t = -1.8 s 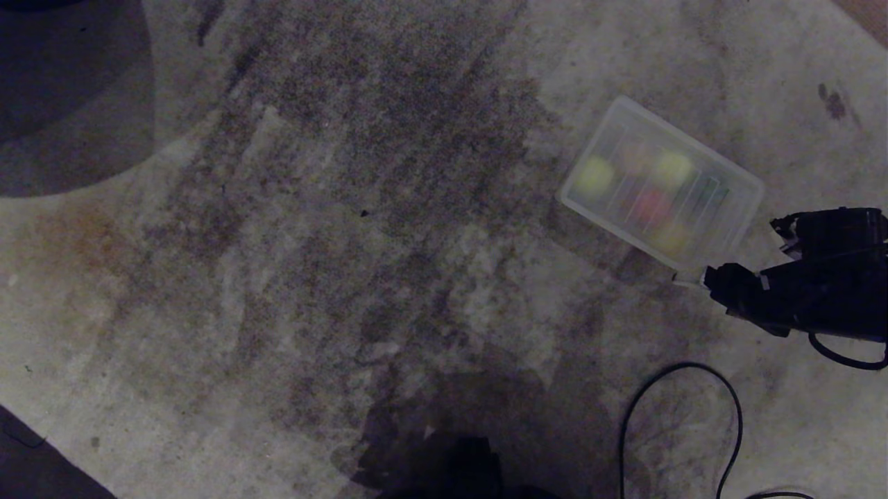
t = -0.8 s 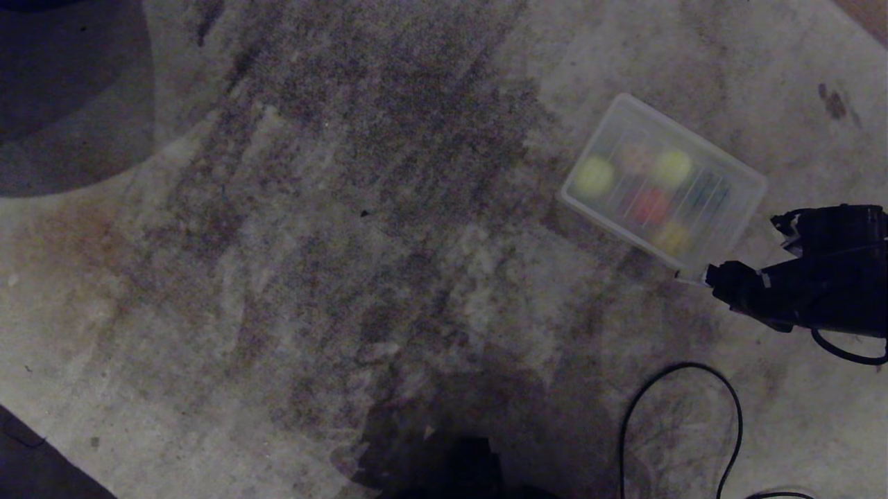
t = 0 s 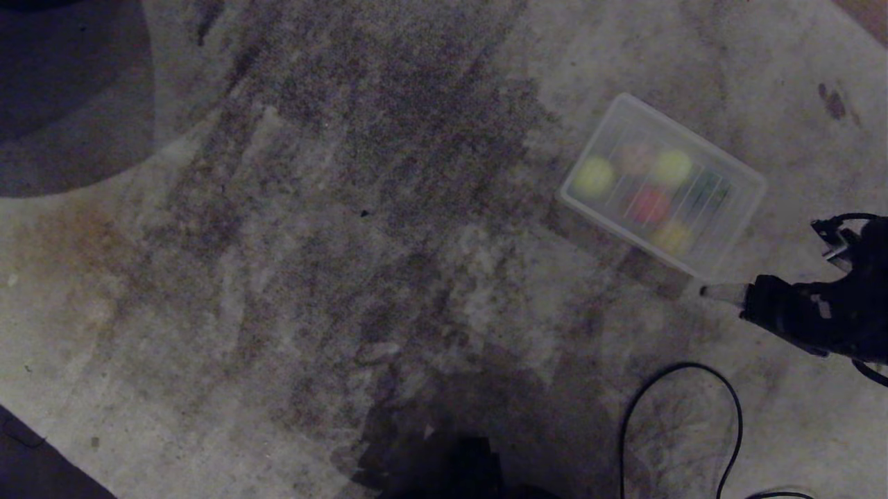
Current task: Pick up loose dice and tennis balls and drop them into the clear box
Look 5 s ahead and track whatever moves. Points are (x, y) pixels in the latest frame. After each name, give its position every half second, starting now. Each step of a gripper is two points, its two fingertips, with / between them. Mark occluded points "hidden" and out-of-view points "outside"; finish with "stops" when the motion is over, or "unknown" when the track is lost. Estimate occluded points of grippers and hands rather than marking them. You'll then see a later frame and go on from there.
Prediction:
clear plastic box: (663, 187) (663, 187) (663, 187) (663, 187) (663, 187) (663, 188) (662, 188) (656, 195) (637, 215) (619, 236) (605, 256)
robot's right gripper: (708, 294)/(747, 313) (820, 394)/(821, 394) outside outside outside outside stops

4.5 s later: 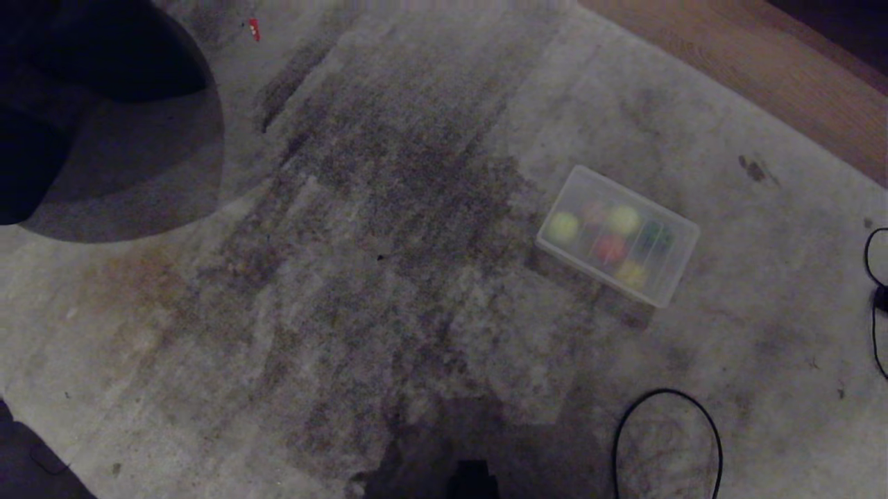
clear plastic box: (617, 237) (604, 258) (593, 277) (585, 297) (579, 316) (574, 336) (569, 356) (566, 378) (564, 390) (603, 404) (686, 442)

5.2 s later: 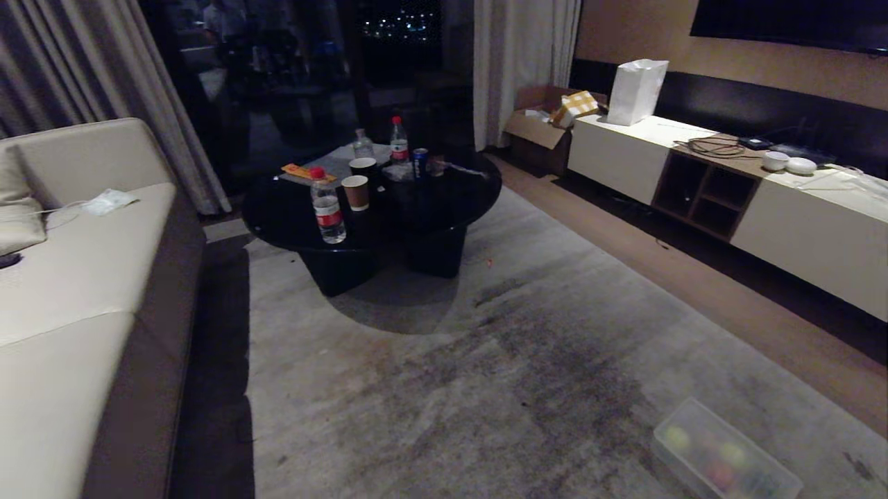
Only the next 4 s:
clear plastic box: (723, 460) (777, 493) hidden hidden hidden (811, 483) (801, 470) stops

